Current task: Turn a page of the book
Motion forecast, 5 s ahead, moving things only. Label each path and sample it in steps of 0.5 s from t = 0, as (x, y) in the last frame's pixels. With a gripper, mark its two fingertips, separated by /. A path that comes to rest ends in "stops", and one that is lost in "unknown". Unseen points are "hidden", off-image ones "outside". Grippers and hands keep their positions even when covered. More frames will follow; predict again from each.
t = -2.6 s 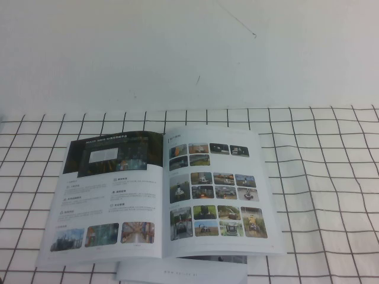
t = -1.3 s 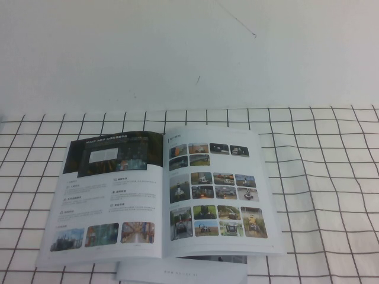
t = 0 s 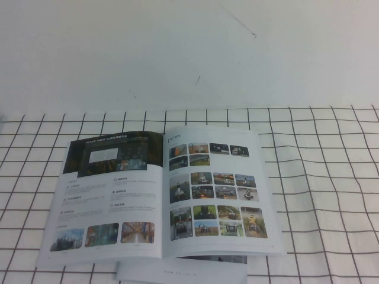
robot's left gripper: outside outside (44, 213)/(44, 213) (73, 192)/(73, 192) (108, 201)/(108, 201) (107, 210)/(107, 210) (107, 210)/(107, 210) (107, 210)/(107, 210) (107, 210)/(107, 210) stops
robot's right gripper: outside outside outside (290, 195)/(290, 195) (263, 177)/(269, 172) (248, 199)/(265, 192) (250, 202)/(269, 196) (235, 197)/(253, 195) (210, 179)/(226, 181) (252, 184)/(272, 179) (247, 194)/(268, 191)

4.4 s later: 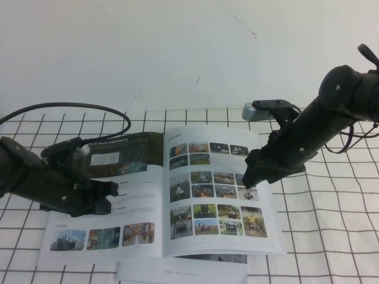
robot product brochure: (162, 195) (160, 193) (157, 190) (156, 190) (164, 193) (163, 193) (161, 192) (147, 186) (140, 180) (139, 172) (142, 173)
robot's right gripper: (246, 183)/(265, 179) (249, 194)/(269, 191) (245, 194)/(265, 193) (211, 174)/(228, 179) (217, 165)/(233, 168) (263, 194)/(283, 192) (255, 199)/(275, 198) (225, 185)/(242, 189) (206, 170)/(220, 177) (202, 149)/(215, 155) (212, 156)/(227, 161)

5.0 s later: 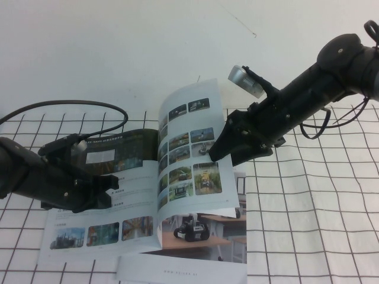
robot product brochure: (142, 173) (148, 178) (151, 182) (141, 174) (129, 176) (117, 181) (107, 186) stops
robot's left gripper: (109, 203)/(109, 203) (108, 201)/(108, 201) (114, 197)/(114, 197) (114, 197)/(114, 197) (114, 197)/(114, 197) (114, 197)/(114, 197) (115, 197)/(115, 197) (118, 197)/(118, 197) (106, 162)/(106, 162) (98, 128)/(98, 128) (144, 88)/(144, 88)
robot's right gripper: (212, 156)/(227, 161) (225, 166)/(242, 169) (237, 172)/(255, 174) (210, 154)/(225, 160) (188, 122)/(198, 131) (164, 118)/(174, 127) (127, 140)/(138, 146) (123, 145)/(134, 150) (127, 155)/(137, 158) (134, 169)/(145, 169) (134, 169)/(145, 168)

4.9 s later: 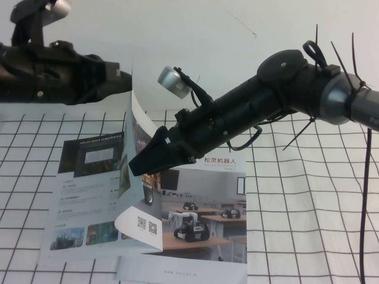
robot product brochure: (106, 185) (106, 183) (100, 188) (101, 195) stops
robot's left gripper: (132, 84)/(132, 84) (143, 121)/(143, 121) (124, 142)/(124, 142) (119, 185)/(119, 185) (124, 212)/(124, 212) (115, 143)/(115, 143) (30, 132)/(30, 132) outside (0, 241)/(0, 241) (2, 243)/(2, 243) (9, 273)/(9, 273)
robot's right gripper: (134, 169)/(145, 168) (136, 171)/(147, 170) (147, 166)/(157, 166) (194, 171)/(196, 171) (240, 177)/(240, 177) (317, 96)/(317, 96) outside outside outside outside outside

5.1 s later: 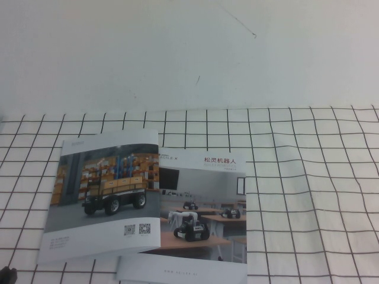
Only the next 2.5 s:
robot's left gripper: (6, 275)/(6, 276) outside outside stops

